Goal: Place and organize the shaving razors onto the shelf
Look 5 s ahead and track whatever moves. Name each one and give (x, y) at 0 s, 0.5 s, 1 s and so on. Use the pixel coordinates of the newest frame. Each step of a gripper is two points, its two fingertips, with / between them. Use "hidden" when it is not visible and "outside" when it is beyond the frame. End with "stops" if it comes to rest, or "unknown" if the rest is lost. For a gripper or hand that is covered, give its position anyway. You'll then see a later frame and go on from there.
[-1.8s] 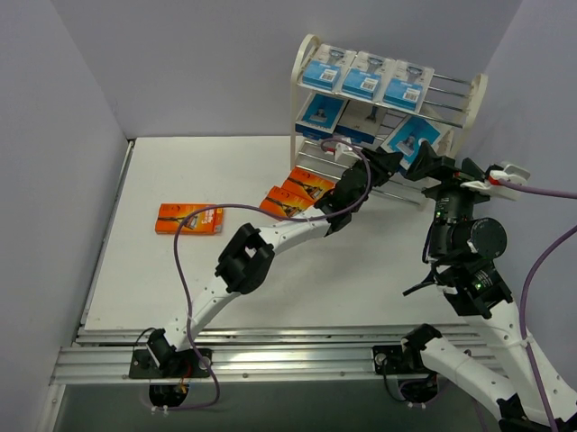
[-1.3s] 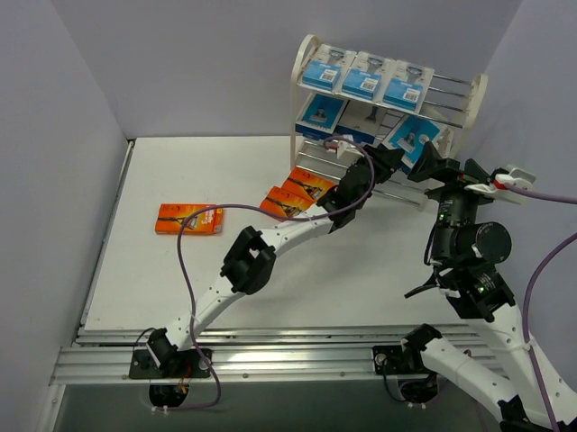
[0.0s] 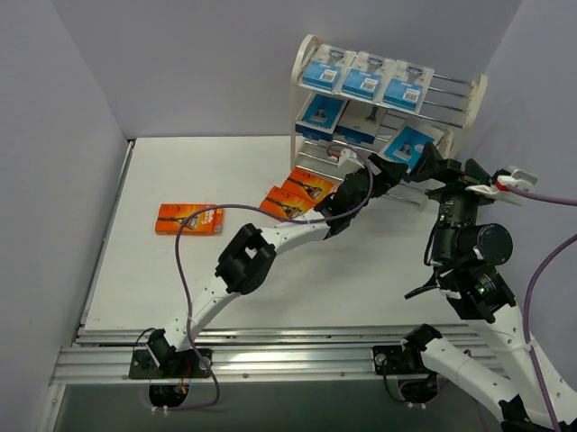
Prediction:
robot's left gripper: (389, 175)/(407, 164) (392, 153)/(408, 144) (384, 169)/(400, 160) (379, 163)/(393, 154) (338, 174)/(351, 164) (246, 151)/(261, 146) (233, 197)/(249, 194) (237, 200)/(252, 198) (238, 202)/(253, 201) stops
robot's right gripper: (427, 141)/(463, 155) (427, 141)/(464, 155) (416, 143)/(453, 157) (416, 146)/(452, 159) (407, 157)/(442, 170) (395, 170)/(425, 185) (405, 163)/(429, 181) (407, 159)/(427, 177) (412, 161)/(431, 180) (411, 156)/(429, 174) (406, 155)/(424, 173)

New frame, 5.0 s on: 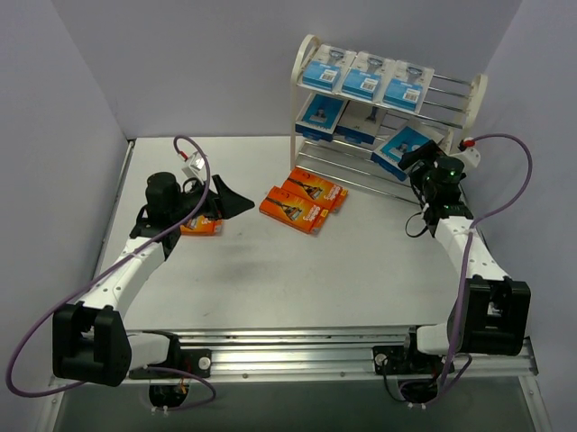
blue razor pack: (406, 149) (405, 149) (404, 148) (401, 146) (397, 143) (394, 140) stops
robot's right gripper: (406, 155)/(423, 173) (403, 154)/(421, 169) (398, 148)/(417, 161) (397, 145)/(416, 157) (395, 136)/(415, 147) (392, 134)/(413, 144) (385, 132)/(409, 142) (386, 131)/(410, 141) (389, 132)/(414, 142) (396, 143)/(423, 153) (384, 162)/(407, 172)

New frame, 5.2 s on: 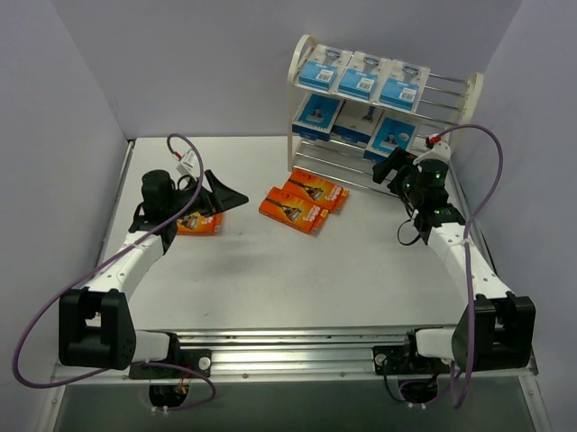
robot's left gripper: (236, 202)/(248, 197) (234, 200)/(246, 195) (231, 199)/(242, 194) (232, 200)/(242, 194) (222, 205)/(238, 198) (194, 207)/(217, 198) (177, 209)/(204, 200) (182, 210)/(208, 203) (184, 213)/(212, 207) stops
robot's right gripper: (376, 167)/(398, 176) (372, 160)/(393, 170) (371, 154)/(392, 164) (373, 154)/(393, 163) (375, 152)/(397, 160) (314, 201)/(334, 202) (250, 225)/(266, 223) (220, 216)/(233, 215) (215, 223)/(225, 222) (214, 223)/(222, 222) (214, 224)/(218, 224)

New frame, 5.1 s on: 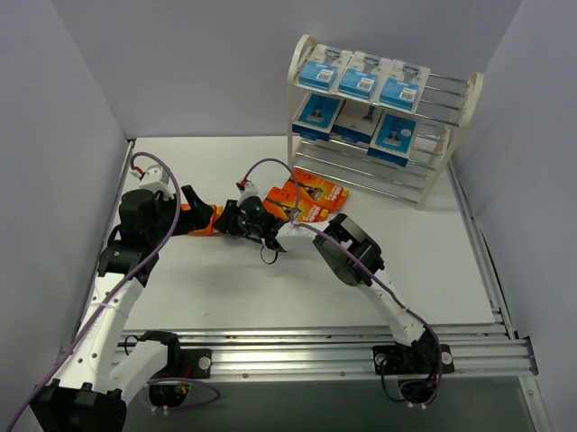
orange razor box: (189, 219) (192, 222) (211, 216) (235, 211) (255, 214) (265, 218) (263, 224) (264, 225) (263, 231) (261, 250) (261, 258)
robot's left gripper: (185, 214)/(213, 208) (185, 214)/(213, 208) (184, 213)/(211, 207) (204, 223)/(226, 215) (238, 250)/(254, 239) (257, 248)/(272, 234) (266, 245)/(280, 232) (270, 243)/(284, 231) (263, 240)/(279, 228) (259, 236)/(275, 225) (243, 243)/(259, 232)
robot's right gripper: (214, 224)/(218, 224) (216, 221)/(216, 221) (237, 217)/(237, 217) (271, 204)/(271, 204) (284, 212)/(284, 212) (289, 220)/(289, 220) (288, 227)/(288, 227) (289, 229)/(289, 229) (283, 243)/(283, 243) (276, 259)/(283, 259) (283, 269)/(294, 269)

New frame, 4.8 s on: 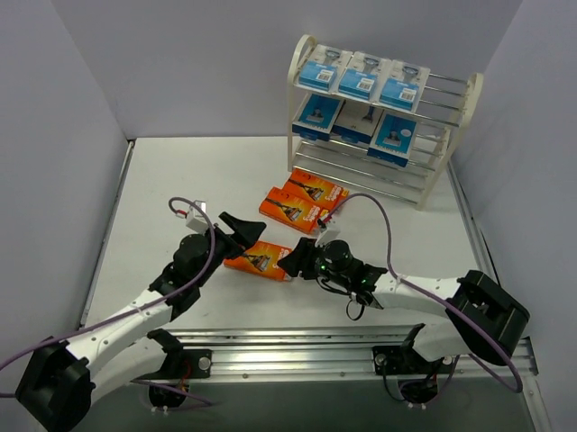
robot's left gripper: (249, 234)/(265, 223) (236, 262)/(253, 251) (234, 274)/(252, 262) (235, 268)/(254, 256) (233, 255)/(252, 242) (248, 235)/(267, 224) (250, 215)/(269, 207) (257, 215)/(277, 210) (240, 210)/(262, 207) (237, 216)/(260, 212) (238, 217)/(259, 213)
robot's right gripper: (279, 264)/(289, 263) (292, 254)/(305, 254) (272, 228)/(285, 225) (270, 234)/(283, 229) (269, 256)/(281, 251) (262, 264)/(275, 259) (282, 239)/(297, 236) (291, 201)/(308, 199) (287, 198)/(303, 195) (286, 202)/(302, 199) (276, 212)/(291, 209)

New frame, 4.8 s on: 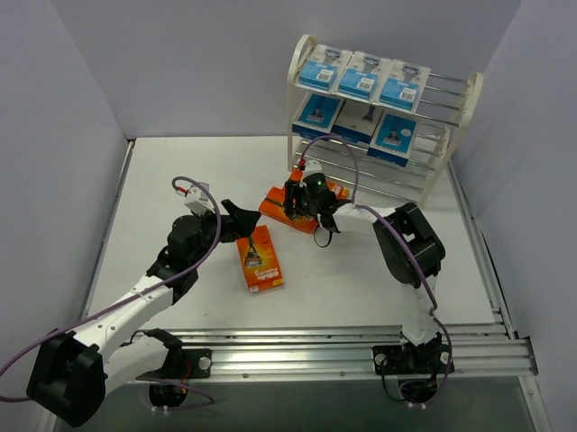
orange razor box: (259, 259) (256, 261) (250, 268) stops
orange razor box: (292, 211) (276, 221) (261, 230) stops
robot's left gripper: (238, 216)/(260, 212) (236, 218)/(257, 214) (225, 219)/(247, 214) (227, 222)/(249, 216) (234, 222)/(255, 216) (237, 221)/(258, 216) (239, 220)/(260, 215) (241, 222)/(261, 217) (242, 222)/(262, 217) (243, 223)/(263, 218) (247, 222)/(265, 217)
robot's right gripper: (284, 205)/(299, 203) (259, 225)/(274, 221) (240, 239)/(254, 234) (293, 210)/(307, 210) (329, 213)/(337, 216) (338, 213)/(344, 216) (338, 213)/(345, 217) (338, 210)/(344, 215) (338, 209)/(341, 211) (339, 207)/(339, 208) (332, 210)/(332, 210)

